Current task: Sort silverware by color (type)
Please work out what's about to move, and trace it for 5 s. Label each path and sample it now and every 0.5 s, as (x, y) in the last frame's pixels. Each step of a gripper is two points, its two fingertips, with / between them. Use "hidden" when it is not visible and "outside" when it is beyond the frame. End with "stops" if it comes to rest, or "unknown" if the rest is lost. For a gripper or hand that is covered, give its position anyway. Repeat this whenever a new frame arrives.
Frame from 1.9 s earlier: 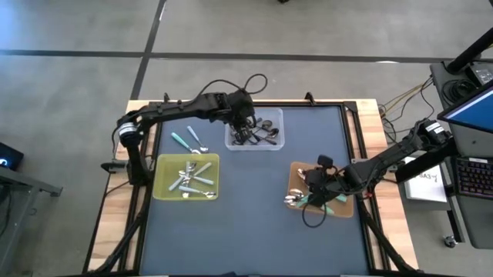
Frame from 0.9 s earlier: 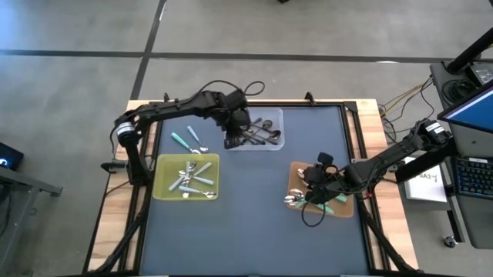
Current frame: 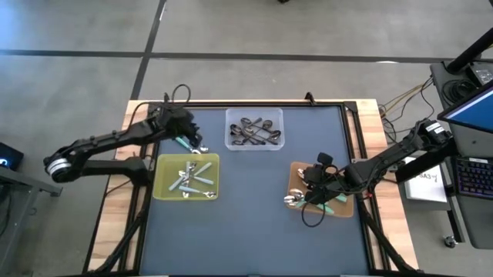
spoon with light blue handle: (198, 139) (198, 139) (198, 139) (200, 138) (204, 135) (208, 132) (210, 134) (196, 157) (192, 170) stops
robot's left gripper: (197, 125)/(199, 128) (191, 129)/(197, 130) (190, 138)/(197, 137) (194, 133)/(200, 133) (192, 135)/(198, 136) (202, 130)/(202, 130) (216, 127)/(217, 128) (198, 154)/(199, 155) (195, 162)/(197, 164) (193, 145)/(196, 149) (190, 135)/(195, 135)

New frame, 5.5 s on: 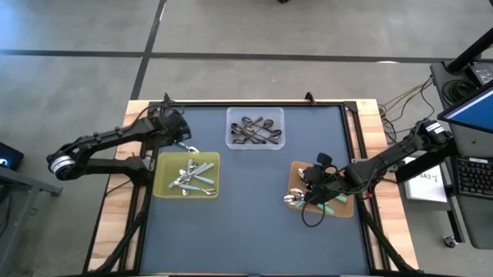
spoon with mint green handle: (182, 143) (182, 143) (182, 143) (192, 129) (220, 112) (242, 112) (255, 119) (260, 130) (265, 145) (269, 160) (276, 168)
robot's left gripper: (173, 140)/(178, 139) (174, 145)/(178, 141) (178, 146)/(183, 143) (190, 128)/(191, 128) (219, 110)/(220, 111) (249, 117)/(250, 118) (256, 116)/(257, 116) (261, 129)/(261, 130) (264, 148)/(265, 148) (270, 160)/(270, 161) (277, 167)/(278, 167)
robot's right gripper: (301, 178)/(303, 172) (301, 178)/(303, 172) (301, 178)/(303, 172) (301, 178)/(303, 172) (301, 178)/(303, 172) (304, 191)/(304, 184) (303, 189)/(302, 182) (295, 191)/(296, 185) (291, 192)/(293, 186) (290, 169)/(292, 166) (288, 155)/(293, 152)

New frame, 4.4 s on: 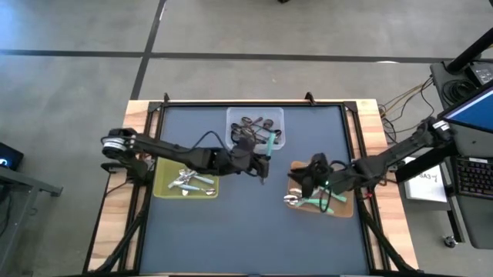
spoon with mint green handle: (268, 158) (275, 168) (278, 166) (283, 165) (289, 165) (291, 165) (294, 166) (318, 178) (320, 184) (321, 189) (322, 192)
robot's left gripper: (268, 156)/(269, 157) (276, 167)/(277, 167) (278, 164)/(279, 164) (281, 162)/(282, 162) (290, 167)/(291, 168) (292, 164)/(293, 165) (292, 169)/(295, 172) (293, 182)/(297, 187) (286, 178)/(289, 183) (217, 150)/(221, 155) (217, 158)/(219, 161)
robot's right gripper: (287, 177)/(290, 174) (289, 156)/(293, 154) (288, 152)/(293, 150) (289, 150)/(293, 149) (287, 151)/(292, 149) (288, 150)/(291, 149) (289, 154)/(290, 154) (310, 179)/(310, 178) (320, 194)/(322, 187) (318, 172)/(319, 164) (316, 164)/(317, 158)

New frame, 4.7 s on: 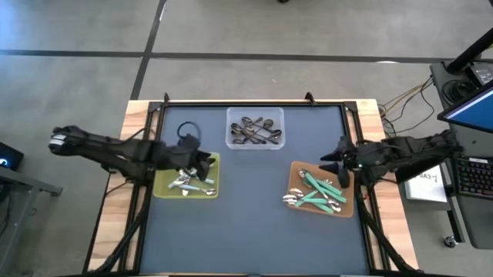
spoon with light blue handle: (190, 173) (190, 173) (190, 173) (190, 173) (199, 174) (202, 175) stops
lime green tray: (186, 175) (186, 175) (186, 175) (186, 175) (193, 176) stops
robot's left gripper: (211, 154)/(215, 158) (215, 161)/(217, 164) (213, 166)/(216, 169) (213, 177)/(215, 179) (218, 179)/(221, 182) (222, 169)/(224, 171) (202, 151)/(199, 153) (168, 135)/(161, 137) (168, 139)/(162, 141) (193, 157)/(190, 159) (195, 161)/(194, 163)
robot's right gripper: (319, 167)/(320, 160) (315, 164)/(316, 159) (312, 167)/(314, 163) (313, 165)/(314, 161) (312, 165)/(314, 162) (312, 165)/(314, 161) (314, 163)/(315, 160) (314, 163)/(314, 160) (313, 163)/(314, 160) (314, 153)/(316, 151) (320, 136)/(323, 135)

